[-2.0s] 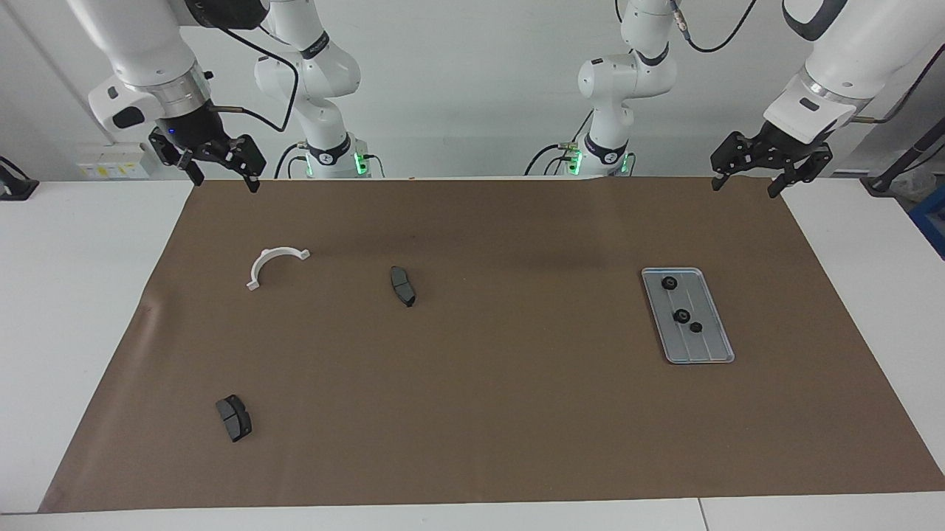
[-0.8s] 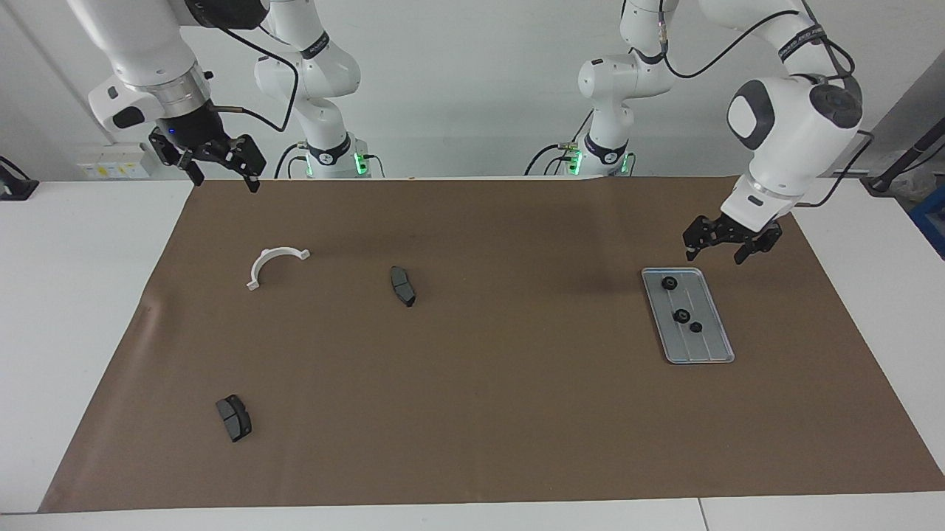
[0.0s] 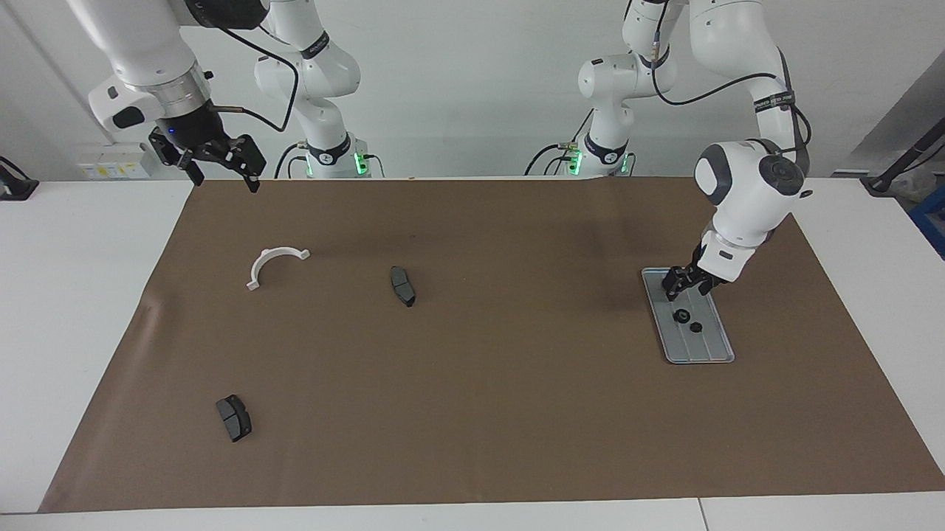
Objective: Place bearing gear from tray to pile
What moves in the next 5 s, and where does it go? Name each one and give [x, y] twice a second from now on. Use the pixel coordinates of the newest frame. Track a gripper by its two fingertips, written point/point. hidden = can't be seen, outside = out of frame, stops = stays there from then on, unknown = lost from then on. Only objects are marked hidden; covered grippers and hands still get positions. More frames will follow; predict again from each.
black bearing gear: [681, 316] [681, 316] [681, 316] [681, 316] [653, 315] [586, 309] [511, 296] [479, 292] stops
robot's left gripper: [672, 299]/[701, 294] [668, 317]/[691, 309] [672, 320]/[689, 313] [675, 320]/[686, 315] [665, 321]/[678, 316] [559, 307]/[572, 301] [485, 288]/[498, 284] [467, 296]/[494, 287] [576, 306]/[605, 289] [653, 294]/[688, 287] [660, 283]/[693, 284]
robot's right gripper: [201, 182]/[253, 188] [201, 182]/[253, 188] [201, 182]/[253, 188] [202, 183]/[254, 189] [203, 191]/[257, 194] [204, 203]/[259, 204] [215, 236]/[269, 236] [272, 277]/[323, 275] [354, 276]/[400, 275] [439, 284]/[480, 280] [459, 296]/[497, 291]

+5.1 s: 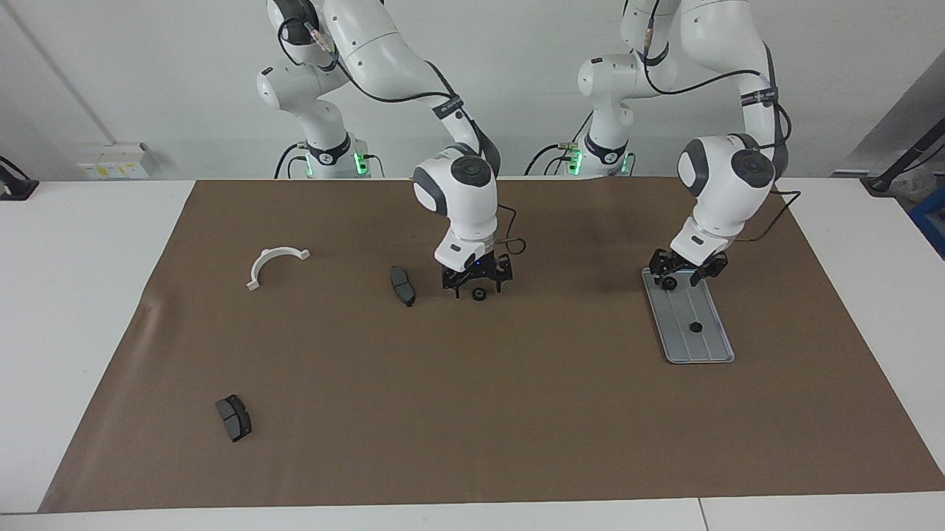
black bearing gear: [478, 294] [478, 294] [478, 294] [477, 293] [454, 295] [349, 311] [271, 326] [266, 337] stops
black bearing gear: [669, 282] [669, 282] [669, 282] [669, 282] [668, 284] [669, 291] [651, 301] [547, 289] [502, 306] [495, 323] [495, 323]
robot's left gripper: [658, 283]/[691, 284] [652, 274]/[681, 275] [659, 277]/[685, 277] [656, 279]/[679, 279] [659, 281]/[674, 281] [667, 289]/[678, 289] [640, 301]/[653, 299] [535, 281]/[546, 278] [491, 309]/[502, 306] [477, 316]/[498, 309] [513, 328]/[547, 311]
robot's right gripper: [459, 297]/[497, 292] [464, 296]/[498, 291] [469, 296]/[494, 292] [474, 297]/[488, 295] [453, 295]/[468, 294] [341, 313]/[358, 313] [255, 328]/[272, 327] [256, 340]/[272, 340] [242, 338]/[286, 336] [292, 315]/[338, 313] [328, 309]/[373, 308]

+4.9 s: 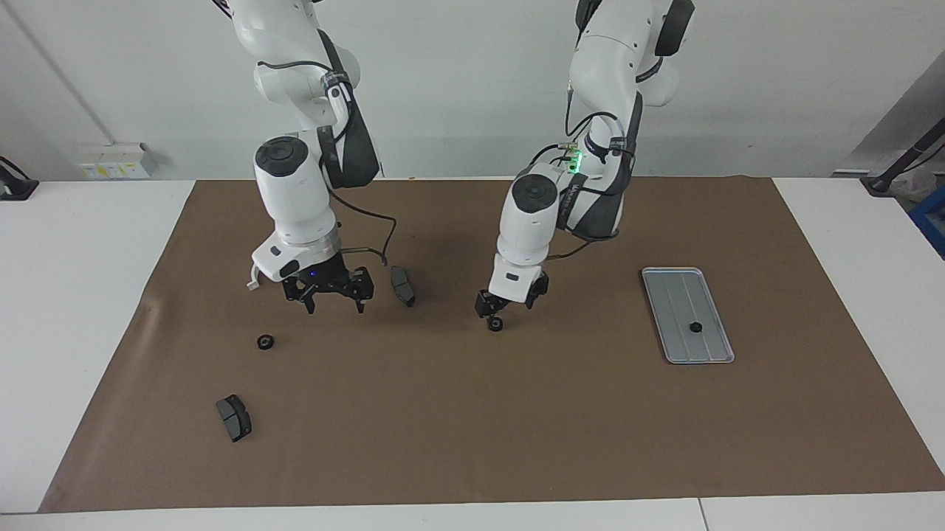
black bearing gear: [495, 323] [495, 323] [495, 323] [495, 323] [495, 323] [495, 323] [434, 320] [364, 316] [327, 311] [313, 309] [314, 311]
small black bearing gear: [695, 327] [695, 327] [695, 327] [695, 327] [695, 327] [694, 327] [694, 328] [650, 323] [551, 309] [496, 301] [486, 299]
robot's left gripper: [494, 322]/[529, 308] [624, 329]/[657, 310] [686, 327]/[722, 315] [677, 327]/[709, 318] [683, 331]/[704, 325] [688, 332]/[701, 327] [691, 331]/[699, 329] [670, 336]/[678, 333] [540, 316]/[549, 313] [486, 300]/[495, 297] [476, 307]/[509, 298]
robot's right gripper: [316, 310]/[362, 310] [407, 301]/[451, 300] [468, 319]/[509, 318] [473, 323]/[513, 321] [475, 327]/[507, 324] [486, 328]/[501, 327] [450, 327]/[466, 327] [326, 316]/[344, 316] [299, 313]/[315, 312] [307, 310]/[322, 309] [295, 314]/[330, 312]

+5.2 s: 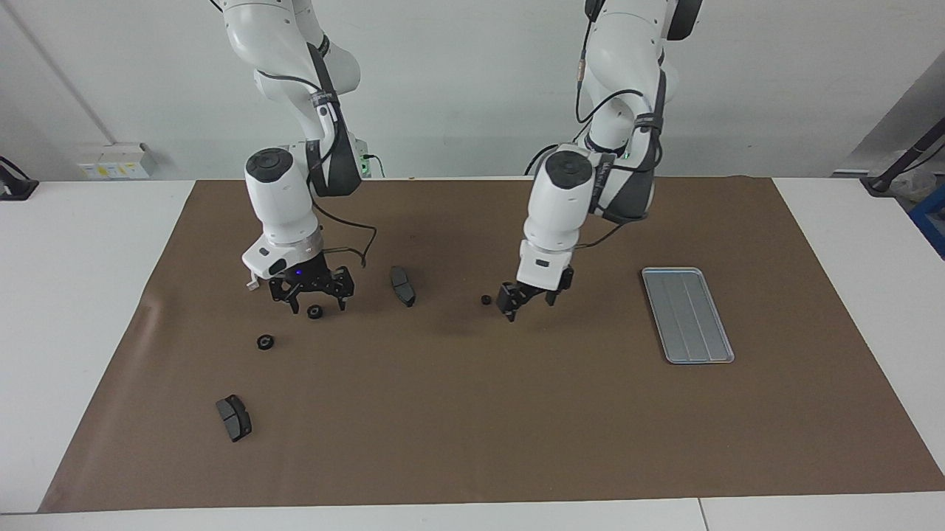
small black bearing gear: [486, 299] [486, 299] [486, 299] [486, 299] [486, 299] [486, 299] [486, 299] [482, 300] [433, 316] [330, 356] [306, 376]
robot's left gripper: [511, 318]/[547, 304] [647, 310]/[686, 298] [697, 276]/[741, 269] [712, 218]/[761, 210] [716, 227]/[765, 222] [714, 236]/[763, 232] [707, 217]/[757, 214] [708, 220]/[758, 217] [713, 224]/[762, 220] stops
robot's right gripper: [299, 311]/[342, 308] [398, 282]/[442, 281] [466, 300]/[507, 299] [463, 306]/[498, 306] [470, 304]/[496, 303] [475, 303]/[495, 302] [478, 302]/[495, 302] [483, 302]/[492, 302] [428, 314]/[439, 314] [314, 359]/[325, 360] [301, 377]/[312, 378]

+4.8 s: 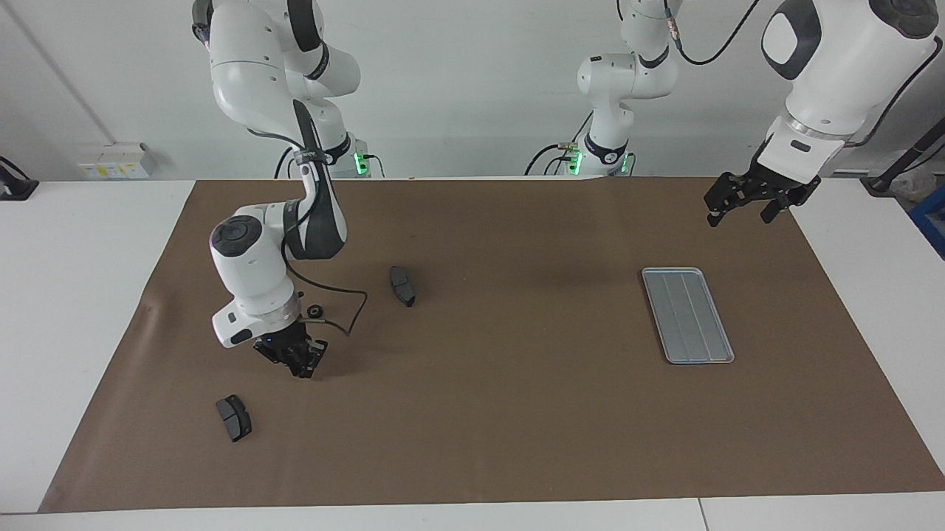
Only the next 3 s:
robot's right gripper: [298, 373]/[309, 374] [292, 376]/[316, 379] [253, 341]/[300, 347] [217, 265]/[268, 272] [191, 197]/[243, 205] stops

